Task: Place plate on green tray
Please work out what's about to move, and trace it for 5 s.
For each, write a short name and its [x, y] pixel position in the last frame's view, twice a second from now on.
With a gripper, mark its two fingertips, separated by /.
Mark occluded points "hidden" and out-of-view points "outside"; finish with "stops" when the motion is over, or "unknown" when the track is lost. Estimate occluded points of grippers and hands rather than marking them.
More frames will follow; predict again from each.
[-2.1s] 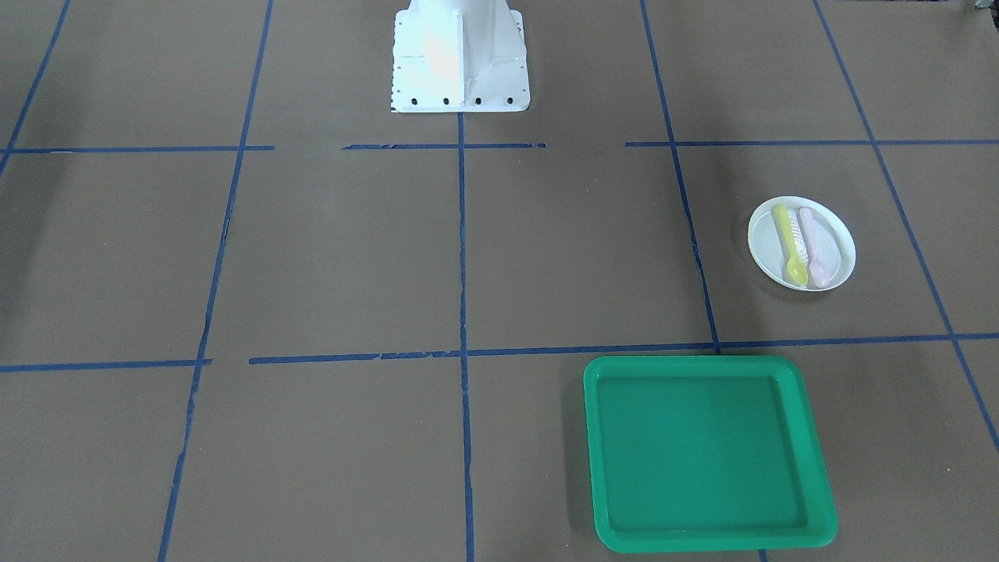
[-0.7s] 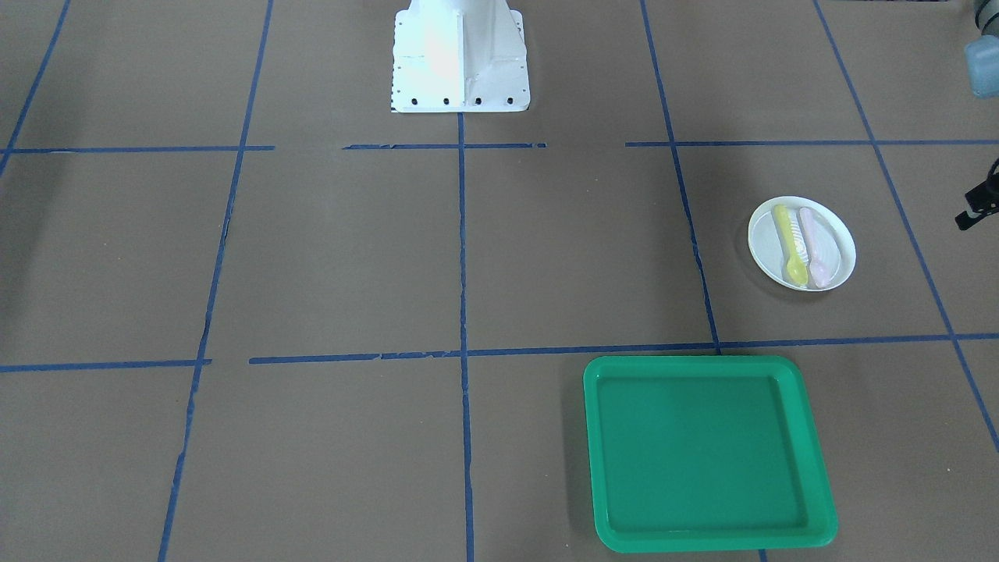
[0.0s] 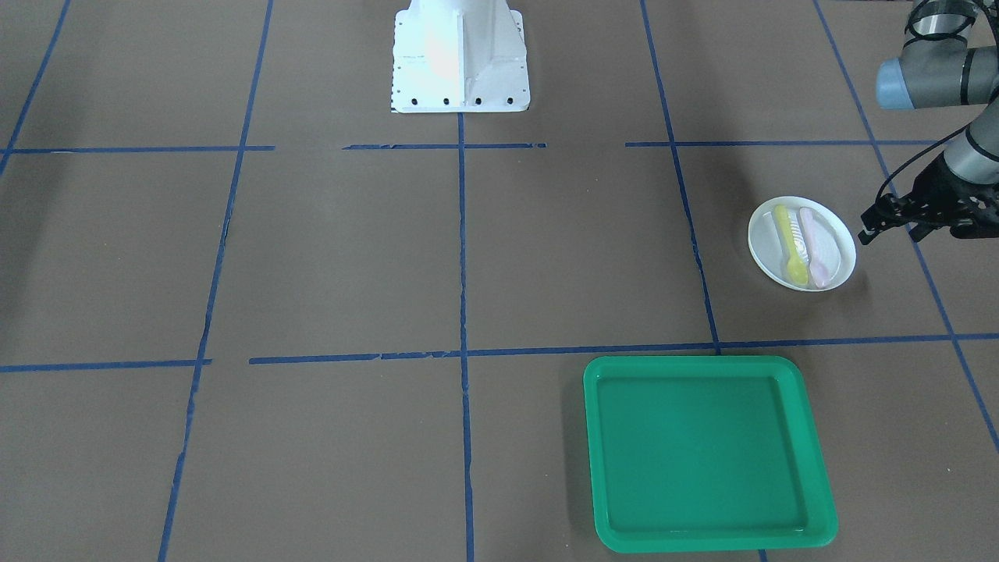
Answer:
white round plate: [801, 244] [801, 244] [801, 244] [801, 241] [803, 231] [804, 222] [797, 235] [755, 339] [729, 399] [715, 424] [702, 446]
yellow plastic spoon: [791, 248] [791, 248] [791, 248] [792, 246] [792, 237] [793, 227] [785, 242] [745, 351] [719, 414] [705, 439] [691, 462]
pink plastic spoon: [813, 250] [813, 250] [813, 250] [814, 248] [815, 238] [816, 229] [808, 242] [770, 342] [744, 400] [730, 422] [716, 444]
robot's left gripper: [910, 238]/[863, 240] [885, 247]/[840, 248] [861, 250]/[831, 250] [852, 251]/[836, 250] [832, 236]/[831, 236] [850, 215]/[849, 215] [847, 232]/[846, 232] [806, 327]/[805, 327] [767, 387]/[766, 388] [754, 408]/[753, 409] [753, 406]/[751, 408]

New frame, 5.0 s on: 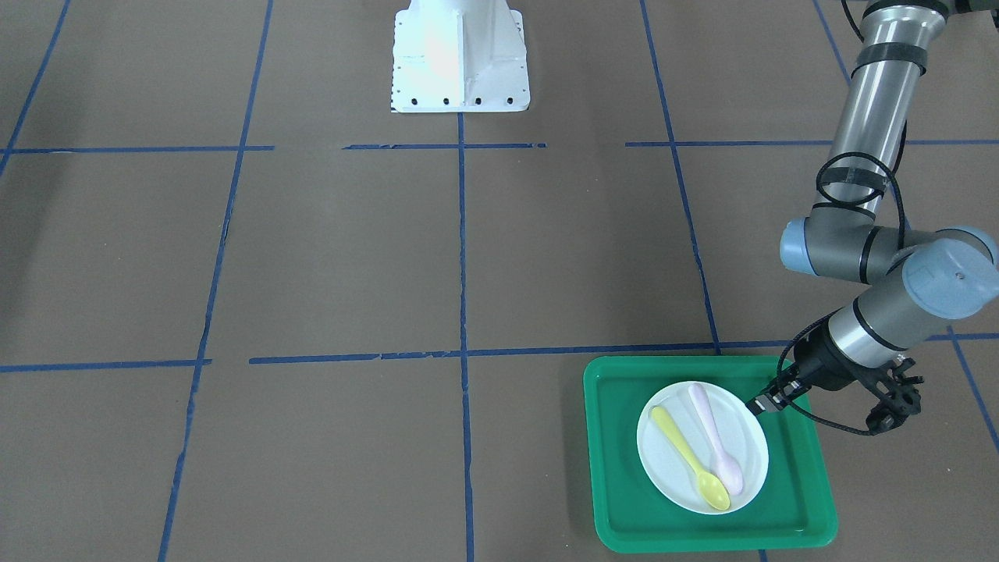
robot's left gripper: [753, 407]/[751, 409] [771, 387]/[745, 405] [800, 358]/[760, 373] [873, 331]/[816, 329] [993, 316]/[920, 304] outside outside outside outside outside outside

